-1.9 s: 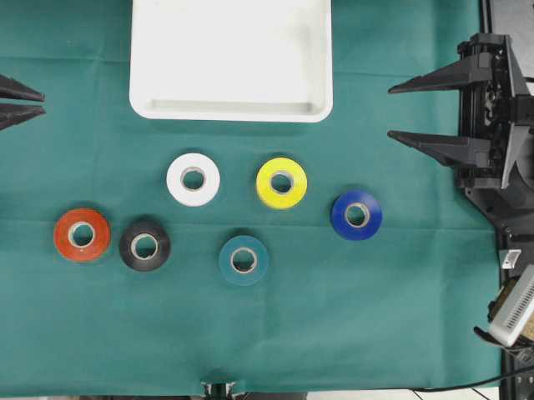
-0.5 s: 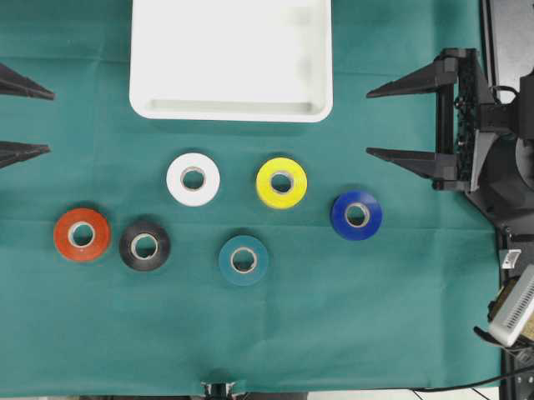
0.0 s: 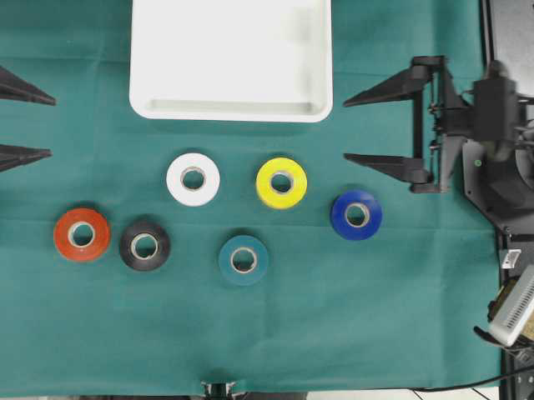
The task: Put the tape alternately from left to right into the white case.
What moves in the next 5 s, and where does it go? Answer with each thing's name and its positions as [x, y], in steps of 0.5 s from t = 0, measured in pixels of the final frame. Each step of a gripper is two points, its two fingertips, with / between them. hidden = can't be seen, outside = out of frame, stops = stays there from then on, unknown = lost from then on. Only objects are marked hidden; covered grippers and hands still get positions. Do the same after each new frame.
robot's left gripper: [49, 97]/[43, 157] [47, 71]/[50, 127] [64, 79]/[68, 131] [112, 100]/[115, 149] [114, 105]/[116, 155] [116, 104]/[117, 155] [116, 109]/[116, 160] stops
robot's right gripper: [349, 161]/[348, 100] [323, 151]/[325, 92] [306, 150]/[310, 93] [301, 152]/[304, 96] [288, 155]/[293, 100] [287, 155]/[292, 101] [283, 154]/[288, 100] [252, 177]/[253, 124] [223, 197]/[223, 145] [209, 209]/[207, 158] [203, 222]/[200, 173]

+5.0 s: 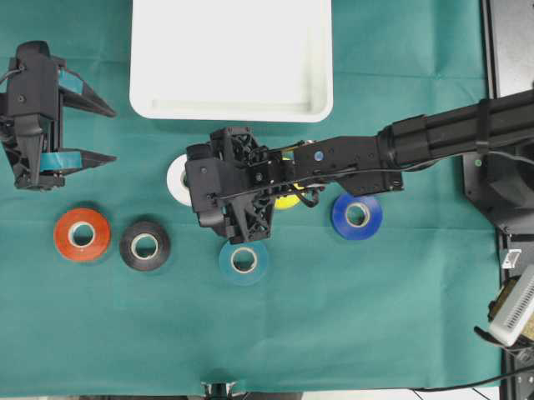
white tape roll: [193, 179] [193, 179] [193, 179] [192, 171] [188, 154] [184, 132] [181, 90] [178, 48] [177, 25] stops
robot's right gripper: [203, 221]/[200, 172] [196, 213]/[194, 180] [195, 204]/[194, 187] [196, 199]/[195, 192] [186, 191]/[186, 184] [185, 149]/[185, 142] [180, 77]/[181, 69] [171, 39]/[173, 31] [172, 35]/[174, 28] [171, 57]/[180, 10] [182, 70]/[190, 24]

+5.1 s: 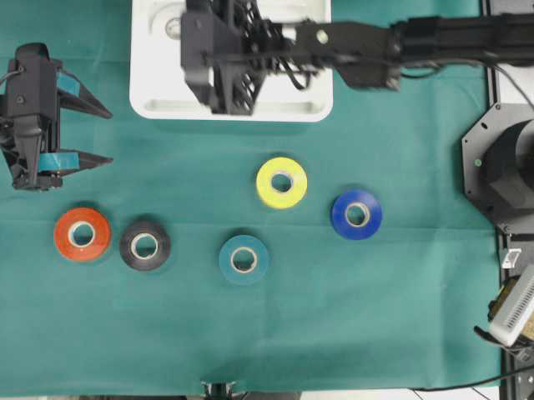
robot's left gripper: [111, 113]/[111, 163] [111, 113]/[111, 163] [111, 113]/[111, 163] [111, 113]/[111, 163] [111, 143]/[108, 193] [125, 178]/[118, 227] [150, 207]/[142, 254] [157, 211]/[150, 256] [157, 214]/[151, 253] [155, 227]/[153, 240] [157, 226]/[155, 240]
robot's right gripper: [186, 85]/[192, 38] [209, 154]/[206, 104] [230, 200]/[224, 151] [239, 213]/[233, 164] stops

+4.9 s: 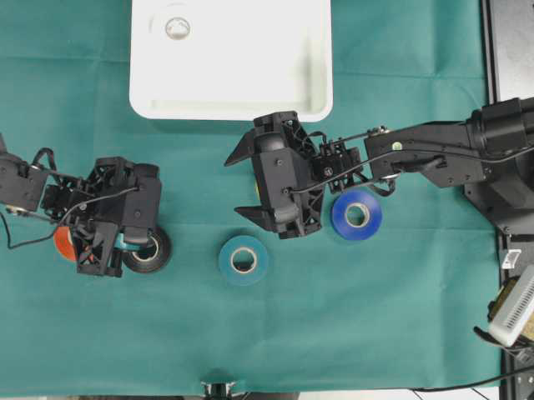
black tape roll: [146, 248] [137, 246] [152, 193] [184, 124] [215, 91] [220, 81] [224, 72] [233, 65] stops
robot's left gripper: [157, 226]/[155, 240] [148, 222]/[146, 237] [158, 166]/[157, 181] [195, 92]/[195, 107] [230, 66]/[229, 80] [233, 46]/[234, 61] [233, 45]/[234, 60] [232, 22]/[235, 76] [224, 29]/[226, 84] [196, 54]/[193, 111] [159, 102]/[154, 159]

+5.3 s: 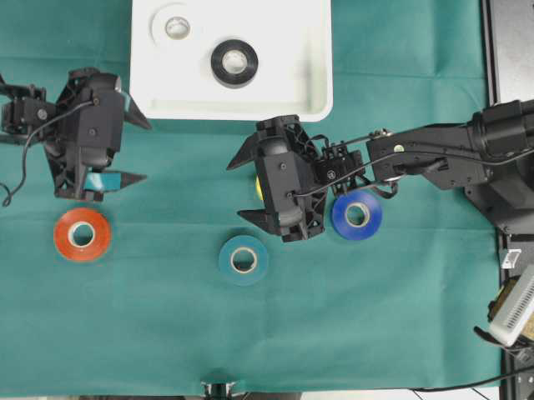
teal tape roll: [244, 260] [244, 260] [244, 260] [244, 260] [244, 260] [244, 260] [244, 260] [243, 259] [240, 256] [246, 250] [257, 230]
robot's right gripper: [240, 217]/[233, 169] [242, 217]/[235, 169] [254, 227]/[246, 179] [263, 252]/[251, 204] [257, 255]/[246, 208] [246, 261]/[238, 215] [236, 261]/[229, 217] [234, 250]/[231, 230] [232, 243]/[232, 237] [244, 236]/[243, 230] [248, 221]/[247, 215]

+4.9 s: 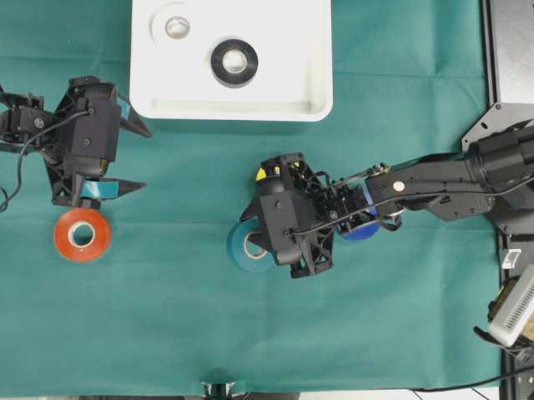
teal tape roll: [255, 244] [267, 180] [279, 116] [288, 59] [284, 31] [281, 25] [280, 24] [283, 33] stops
robot's left gripper: [152, 131]/[144, 188] [152, 131]/[144, 188] [152, 131]/[144, 188] [154, 133]/[146, 189] [154, 133]/[146, 189] [154, 133]/[146, 189] [154, 133]/[146, 189] [154, 133]/[146, 189] [155, 133]/[147, 189] [155, 133]/[148, 189] [164, 134]/[155, 191]
robot's right gripper: [248, 232]/[247, 226] [260, 168]/[260, 162] [276, 92]/[277, 87] [293, 45]/[295, 39] [287, 17]/[289, 12] [286, 11]/[288, 7] [278, 25]/outside [275, 30]/outside [282, 73]/[300, 27] [295, 145]/[301, 94] [300, 158]/[302, 106]

